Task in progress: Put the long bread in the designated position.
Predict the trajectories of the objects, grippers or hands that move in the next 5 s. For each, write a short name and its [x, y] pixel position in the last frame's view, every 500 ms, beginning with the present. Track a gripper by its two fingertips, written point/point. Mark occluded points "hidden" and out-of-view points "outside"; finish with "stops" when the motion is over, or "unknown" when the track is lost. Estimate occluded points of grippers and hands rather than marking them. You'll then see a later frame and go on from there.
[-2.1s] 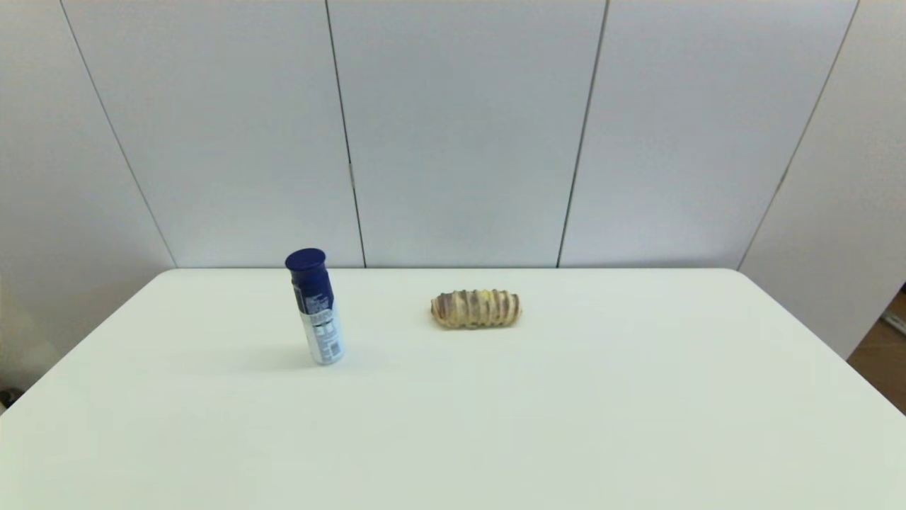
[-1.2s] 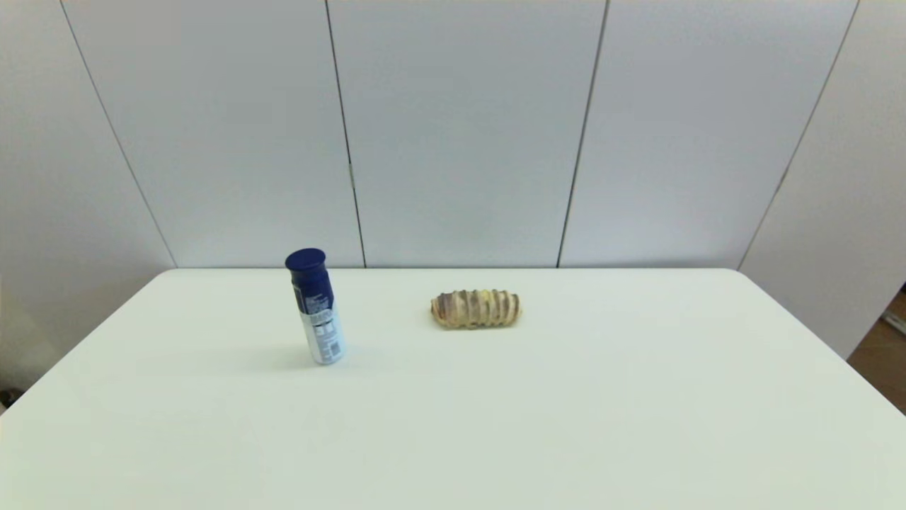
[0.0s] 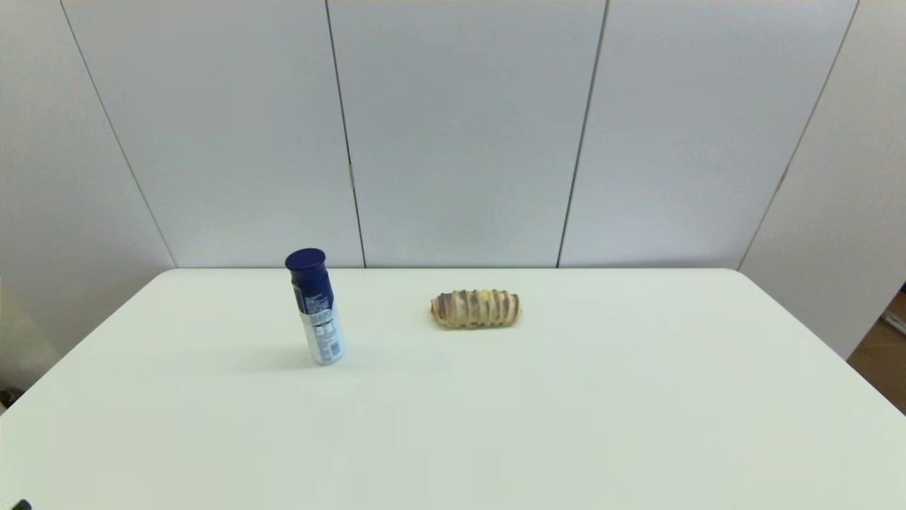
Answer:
robot's left gripper: outside/[28, 502] outside/[74, 258] [217, 148]/[293, 168] [354, 146]/[412, 178] [428, 178]/[472, 221] [458, 240]/[487, 288] [464, 264]/[487, 314] [453, 265]/[475, 313] [455, 266]/[476, 315] [449, 270]/[470, 317] [453, 277]/[472, 324]

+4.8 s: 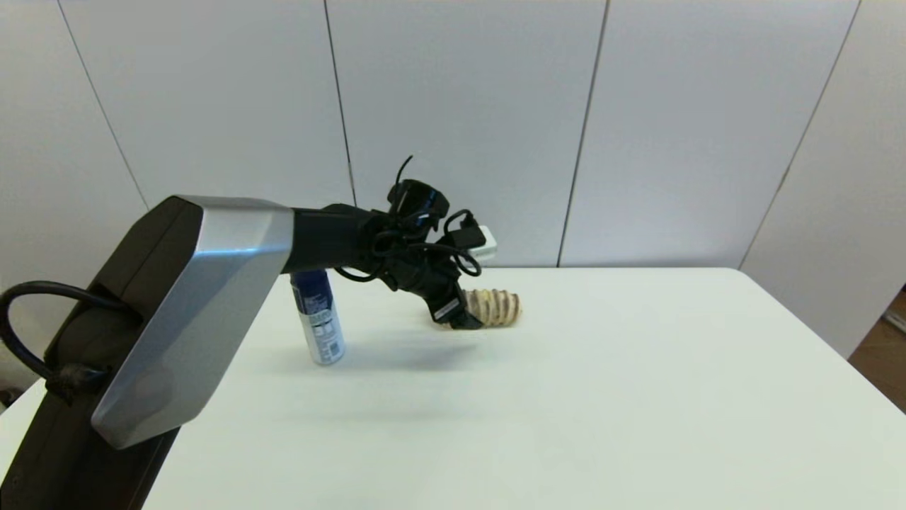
long striped bread: [476, 309] [476, 309] [476, 309] [477, 309] [480, 306] [483, 287] [474, 260] [439, 233] [388, 223] [352, 229] [340, 235]
robot's left gripper: [453, 273]/[473, 320] [455, 279]/[475, 325] [457, 283]/[477, 330] [462, 292]/[474, 320] [469, 303]/[470, 305] [467, 283]/[468, 285] [463, 253]/[464, 255] [422, 222]/[423, 224] [370, 214]/[371, 216] [329, 223]/[329, 226] [322, 225]/[323, 227]

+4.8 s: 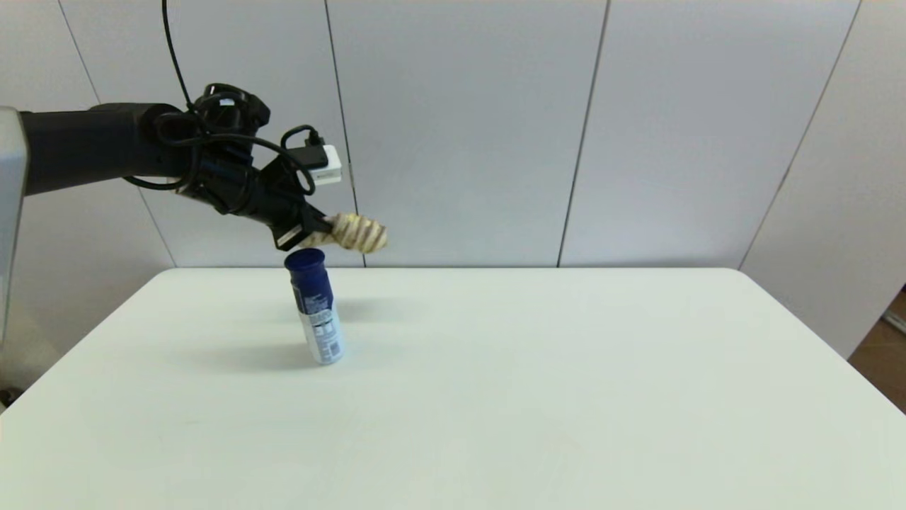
long striped bread: [341, 231] [338, 242] [335, 253] [332, 263] [330, 268] [332, 268] [333, 269] [334, 273] [338, 291] [340, 317] [340, 317]
robot's left gripper: [324, 224]/[325, 226] [315, 225]/[316, 227] [314, 240]/[314, 242] [319, 260]/[319, 262] [316, 263]/[316, 265] [318, 263]/[318, 265] [319, 264]/[320, 266] [320, 265]/[321, 267] [318, 257]/[325, 281] [316, 251]/[327, 286] [312, 247]/[324, 286]

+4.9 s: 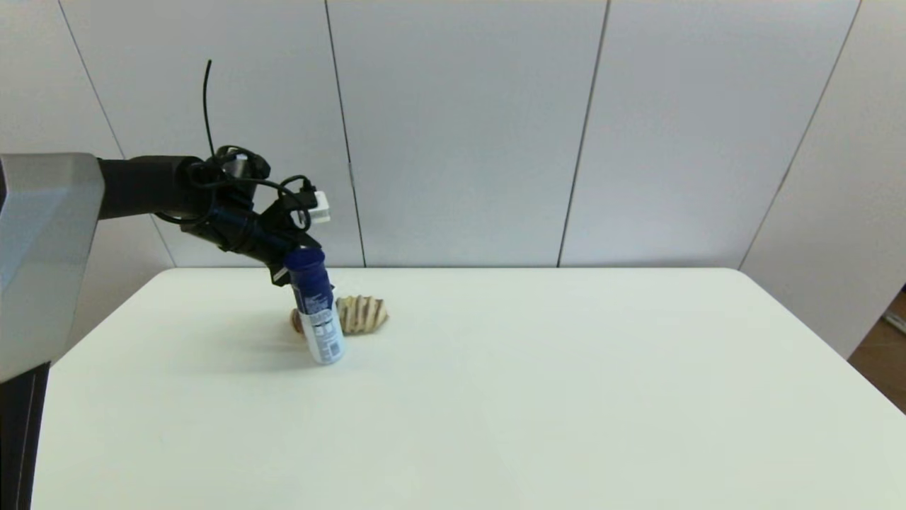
robot's left gripper: [315, 249]/[326, 287] [257, 227]/[275, 266] [147, 153]/[185, 198] outside/[58, 78] outside outside outside outside outside outside outside

